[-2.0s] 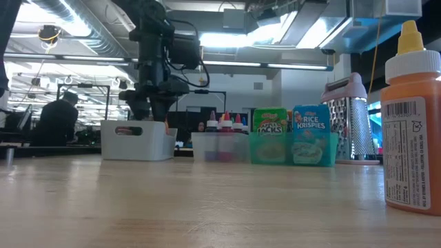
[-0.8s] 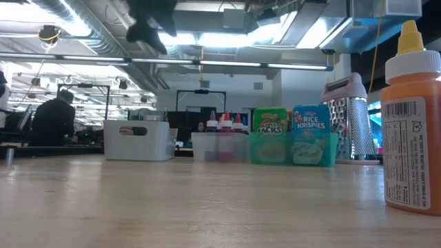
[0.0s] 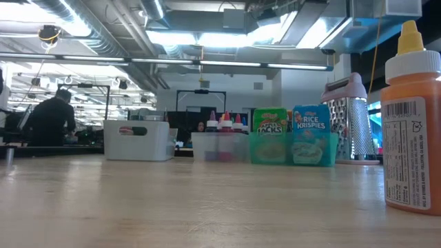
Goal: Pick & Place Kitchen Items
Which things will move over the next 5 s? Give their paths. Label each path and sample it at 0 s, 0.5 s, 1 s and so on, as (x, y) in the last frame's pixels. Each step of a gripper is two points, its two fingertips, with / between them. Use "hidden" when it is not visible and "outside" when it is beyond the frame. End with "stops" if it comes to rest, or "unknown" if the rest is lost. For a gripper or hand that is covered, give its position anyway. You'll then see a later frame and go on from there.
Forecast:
orange glue bottle with yellow tip: (414, 127) (414, 127) (414, 127) (414, 127) (414, 127) (414, 127) (412, 127) (406, 126) (401, 121) (352, 69) (264, 17)
robot's left gripper: outside outside (340, 5)/outside (359, 46)/(403, 9) (362, 46)/(406, 9) (391, 50)/outside (385, 82)/outside (384, 85)/(430, 68) (399, 86)/(422, 74) (382, 21)/outside outside

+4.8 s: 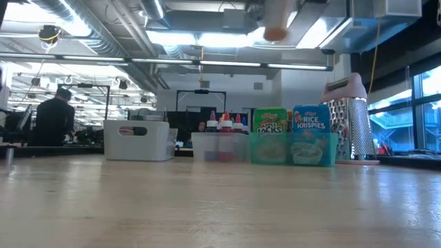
orange glue bottle with yellow tip: (277, 4) (244, 36) (219, 65) (217, 78) (206, 85) (212, 108) (216, 124) (212, 135) (211, 140) stops
robot's left gripper: outside (210, 14)/(216, 12) (223, 57)/(228, 56) (216, 75)/(219, 73) (205, 75)/(208, 73) (212, 93)/(217, 91) (218, 110)/(222, 108) (216, 114)/(222, 111) (220, 70)/(225, 67) (184, 70)/(182, 71) (188, 109)/(184, 111)

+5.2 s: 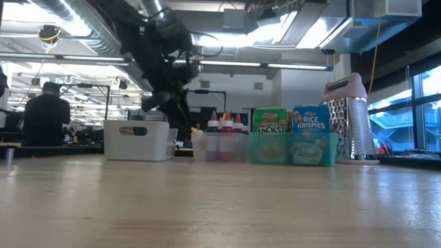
orange glue bottle with yellow tip: (211, 142) (211, 142) (211, 142) (212, 145) (214, 149) stops
robot's left gripper: (191, 118)/(188, 122) (195, 121)/(192, 125) (195, 122)/(191, 126) (194, 128)/(191, 132) (195, 119)/(193, 124) (185, 56)/(185, 57) (140, 30)/(140, 30) (107, 5)/(107, 5) (118, 35)/(118, 35) (129, 61)/(129, 61) (127, 87)/(127, 87)
robot's right gripper: outside outside outside outside outside outside outside outside outside outside (421, 14)/(419, 15)

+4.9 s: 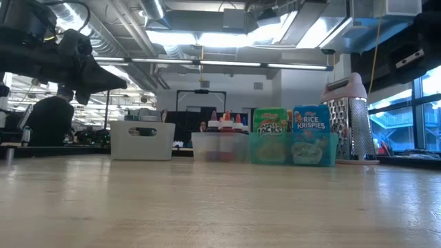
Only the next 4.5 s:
robot's right gripper: (425, 11)/(423, 12) (422, 17)/(420, 18) (422, 16)/(420, 17) (420, 13)/(418, 15) (363, 42)/(363, 42) (359, 45)/(359, 45) stops

